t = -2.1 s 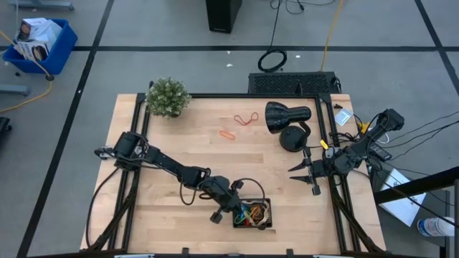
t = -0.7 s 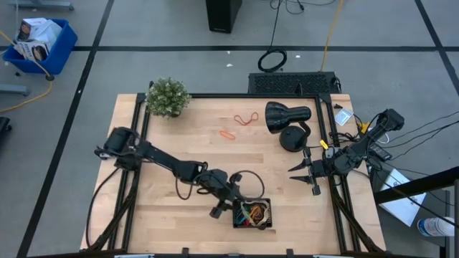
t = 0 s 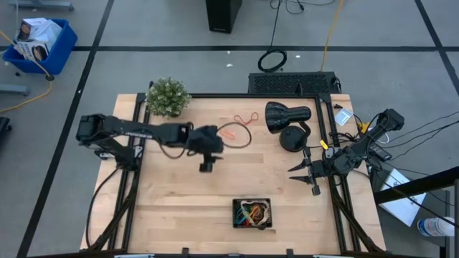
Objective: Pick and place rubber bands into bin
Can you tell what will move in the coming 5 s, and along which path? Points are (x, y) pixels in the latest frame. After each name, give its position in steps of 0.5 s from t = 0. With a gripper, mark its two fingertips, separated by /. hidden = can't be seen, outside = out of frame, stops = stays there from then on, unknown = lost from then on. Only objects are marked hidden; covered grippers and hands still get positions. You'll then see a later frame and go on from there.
orange rubber band: (227, 135) (227, 135) (227, 135) (227, 135) hidden hidden hidden (238, 153) hidden (252, 210) (251, 211)
robot's left gripper: (224, 149)/(223, 159) (226, 123)/(225, 132) (229, 127)/(226, 134) (227, 131)/(225, 138) (225, 132)/(224, 137) (224, 134)/(224, 134) (223, 129)/(223, 130) (230, 143)/(230, 143) (239, 183)/(239, 184) (247, 208)/(246, 208) (247, 212)/(246, 213)

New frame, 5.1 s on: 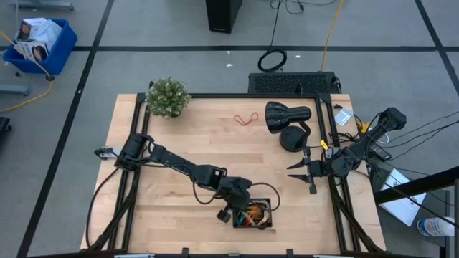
robot's left gripper: (247, 210)/(246, 212) (249, 207)/(247, 210) (247, 199)/(244, 203) (238, 171)/(237, 176) (231, 154)/(230, 158) (229, 147)/(229, 152) (220, 133)/(220, 138) (216, 134)/(216, 139) (215, 135)/(216, 139) (216, 136)/(216, 140) (221, 130)/(221, 134)

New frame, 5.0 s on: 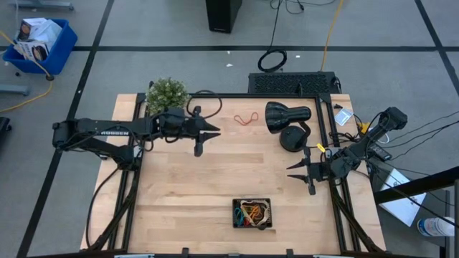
robot's left gripper: (221, 130)/(221, 134) (220, 128)/(221, 141) (223, 123)/(224, 140) (237, 114)/(237, 129) (244, 113)/(245, 126) (243, 113)/(245, 126) (242, 114)/(244, 127) (239, 110)/(240, 123) (239, 111)/(240, 124) (244, 112)/(246, 124) (246, 111)/(247, 124)

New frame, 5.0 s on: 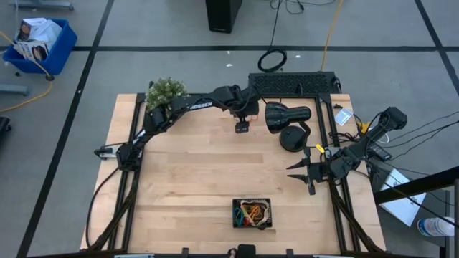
robot's left gripper: (246, 111)/(246, 124) (246, 109)/(247, 122) (247, 105)/(248, 118) (242, 108)/(243, 120) (241, 112)/(240, 124) (244, 116)/(238, 128) (246, 117)/(241, 129) (251, 126)/(247, 138) (248, 111)/(251, 124) stops

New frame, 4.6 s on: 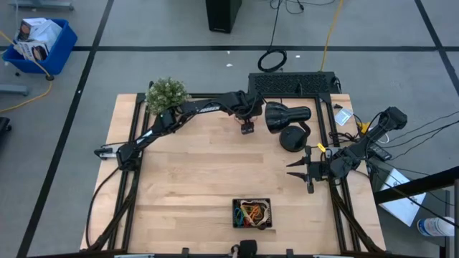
robot's right gripper: (287, 173)/(286, 167) (287, 171)/(286, 165) (286, 165)/(287, 159) (287, 161)/(288, 156) (288, 159)/(289, 154) (291, 156)/(291, 151) (292, 155)/(292, 150) (292, 155)/(292, 150) (292, 155)/(293, 149) (293, 154)/(294, 148) (295, 152)/(296, 146)

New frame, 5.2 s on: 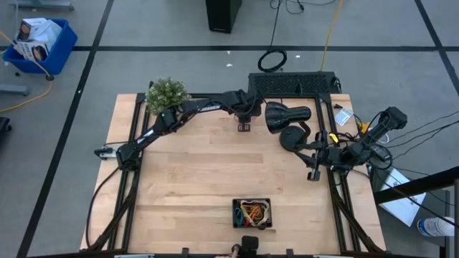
robot's left gripper: (247, 114)/(247, 118) (248, 113)/(249, 117) (248, 114)/(248, 116) (249, 113)/(249, 115) (244, 108)/(245, 110) (229, 106)/(230, 108) (215, 98)/(216, 100) (192, 111)/(193, 113) (188, 121)/(189, 123) (188, 124)/(189, 126) (188, 126)/(189, 128)
robot's right gripper: (295, 152)/(296, 145) (293, 154)/(294, 147) (293, 154)/(294, 148) (292, 154)/(294, 148) (292, 154)/(294, 148) (292, 155)/(293, 149) (290, 158)/(291, 152) (296, 145)/(298, 138) (277, 101)/(280, 94) (254, 69)/(257, 63) (257, 72)/(258, 68)

